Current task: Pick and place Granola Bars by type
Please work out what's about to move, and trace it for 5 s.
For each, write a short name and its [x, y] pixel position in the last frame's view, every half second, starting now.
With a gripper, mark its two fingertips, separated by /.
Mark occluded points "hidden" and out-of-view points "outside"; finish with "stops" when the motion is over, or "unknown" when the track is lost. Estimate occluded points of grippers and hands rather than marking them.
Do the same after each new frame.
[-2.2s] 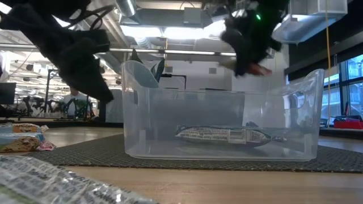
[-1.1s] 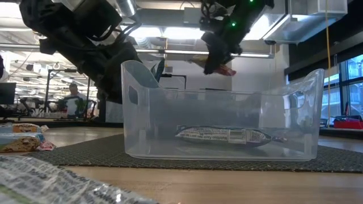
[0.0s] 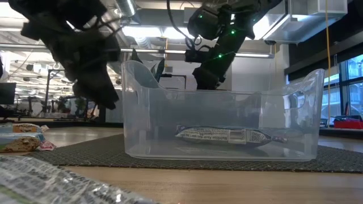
blue granola bar with red end: [20, 143] [20, 143] [20, 143] [21, 136] [20, 143] [21, 143] [32, 136] [86, 108] [140, 79] [178, 73] [186, 91]
robot's left gripper: [115, 108]/[117, 101] [112, 70]/[109, 58] [72, 73]/[60, 61] outside outside outside outside [72, 70]/[65, 62] [156, 50]/[156, 46] [192, 75]/[193, 74] [197, 103]/[198, 103]
robot's right gripper: [195, 102]/[199, 100] [220, 68]/[223, 69] [248, 55]/[251, 61] [250, 61]/[252, 67] [249, 61]/[252, 66] [250, 61]/[252, 66] [250, 61]/[252, 67] [251, 61]/[253, 67] [272, 64]/[273, 74] [304, 77]/[309, 87] [326, 68]/[332, 82]

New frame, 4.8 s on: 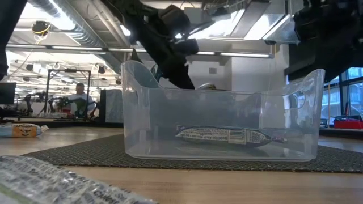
light blue granola bar: hidden hidden hidden hidden hidden hidden hidden hidden [316, 82] [261, 87] [206, 92]
robot's left gripper: [196, 95]/[196, 95] [197, 107]/[197, 107] [196, 107]/[197, 108] [199, 87]/[201, 86] [191, 72]/[191, 69] [175, 76]/[175, 72] [149, 75]/[148, 68] [123, 90]/[120, 84] [100, 101]/[99, 95] [81, 107]/[79, 101] [64, 111]/[61, 105]
robot's right gripper: [317, 69]/[324, 82] [339, 69]/[343, 82] outside outside outside outside outside outside [277, 60]/[277, 63] [211, 59]/[212, 60] [198, 95]/[198, 94]

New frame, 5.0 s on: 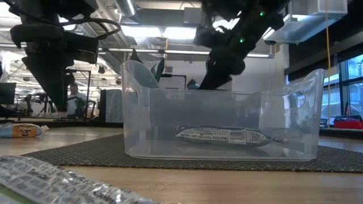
blue and orange granola bar: [16, 131] [16, 131] [16, 131] [16, 131] [16, 131] [16, 131] [16, 131] [24, 118] [138, 58] [188, 69] [191, 98]
robot's left gripper: [64, 111]/[61, 105] [65, 110]/[62, 103] [62, 111]/[57, 100] [25, 107]/[22, 105] [9, 116]/[6, 118] [4, 133]/outside [1, 135]/outside [29, 121]/[25, 123] [144, 61]/[145, 60] [194, 68]/[195, 67] [193, 105]/[194, 104]
robot's right gripper: [198, 95]/[198, 94] [199, 103]/[199, 101] [224, 84]/[222, 83] [255, 75]/[253, 76] [256, 81]/[255, 82] [256, 81]/[254, 82] [256, 81]/[254, 82] [257, 81]/[255, 82] [266, 88]/[265, 88] [277, 96]/[279, 95] [274, 95]/[274, 94]

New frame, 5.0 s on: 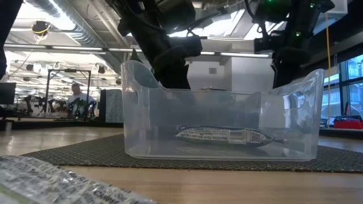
robot's left gripper: [193, 105]/[194, 104] [193, 105]/[194, 104] [195, 103]/[196, 103] [186, 80]/[186, 79] [161, 61]/[162, 56] [152, 63]/[150, 59] stops
robot's right gripper: [274, 95]/[274, 94] [267, 92]/[270, 93] [266, 92]/[272, 94] [267, 93]/[275, 95] [270, 98]/[283, 98] [273, 118]/[288, 120] [280, 126]/[295, 128] [280, 136]/[296, 136] [283, 139]/[295, 139] [285, 139]/[290, 138] [263, 118]/[266, 118]

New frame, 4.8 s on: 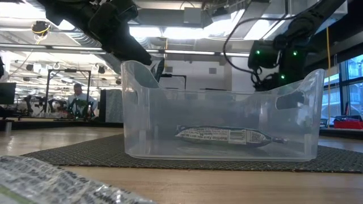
robot's right gripper: [273, 128]/[277, 128] [235, 91]/[238, 92] [206, 84]/[208, 85] [204, 103]/[205, 104] [204, 104]/[205, 105] [202, 95]/[206, 97] [240, 82]/[248, 81] [246, 107]/[254, 106] [252, 120]/[260, 119] [257, 128]/[264, 127] [255, 133]/[262, 131]

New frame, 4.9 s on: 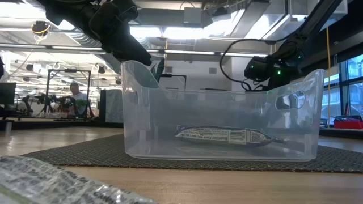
green and purple Chewy granola bar: hidden hidden hidden hidden [239, 55] [229, 83] [213, 116] [214, 136] stops
white and orange printed granola bar: [54, 188] [54, 188] [54, 188] [54, 188] [54, 188] [54, 188] [54, 188] [54, 188] [54, 188] [54, 188] [71, 184]
robot's left gripper: [151, 64]/[151, 59] [151, 64]/[151, 59] [151, 64]/[151, 59] [151, 64]/[151, 58] [149, 63]/[149, 52] [156, 20]/[147, 5] outside outside [61, 46]/outside [25, 172]/outside outside
robot's right gripper: [255, 130]/[262, 129] [256, 134]/[261, 134] [257, 123]/[260, 122] [243, 73]/[243, 78] [250, 42]/[246, 49] [236, 87]/[233, 91] [229, 86]/[224, 93] [242, 63]/[237, 74] [258, 47]/[252, 60] [269, 43]/[260, 57] [275, 41]/[265, 56]

